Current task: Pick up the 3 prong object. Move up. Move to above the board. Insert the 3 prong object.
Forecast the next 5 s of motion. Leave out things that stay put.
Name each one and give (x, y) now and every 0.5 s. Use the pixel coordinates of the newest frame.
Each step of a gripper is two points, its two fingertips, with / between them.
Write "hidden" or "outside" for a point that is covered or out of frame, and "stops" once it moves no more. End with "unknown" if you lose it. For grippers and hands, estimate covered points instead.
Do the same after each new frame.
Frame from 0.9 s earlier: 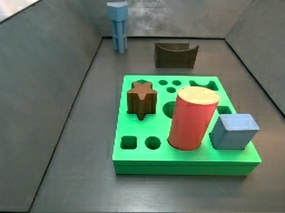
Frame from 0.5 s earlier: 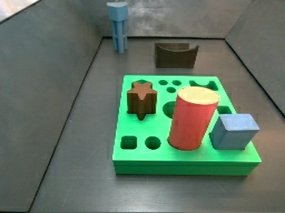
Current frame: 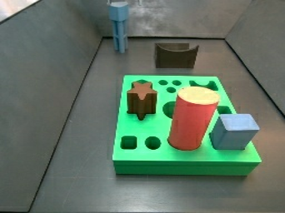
blue three-prong object: (119, 25) (119, 25) (119, 25) (119, 25) (119, 25) (118, 26) (116, 21) (112, 9) (108, 1) (112, 0) (118, 0)
gripper: (139, 4)/(113, 4) outside (134, 2)/(108, 2) (131, 10)/(106, 10) (125, 19)/(114, 19) (124, 20)/(113, 20) (123, 18)/(112, 18) (121, 2)/(109, 2) outside outside outside

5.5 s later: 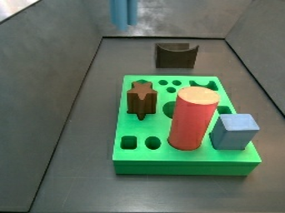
blue three-prong object: (123, 0) (133, 0) (139, 0) (151, 0) (163, 7) (172, 15) (173, 25) (174, 37) (174, 45) (173, 48) (173, 52)
gripper: outside outside outside outside outside (184, 1)/(163, 2) (185, 16)/(166, 17) (185, 28)/(166, 28) (185, 35)/(167, 35) (187, 38)/(169, 38) (185, 43)/(167, 43)

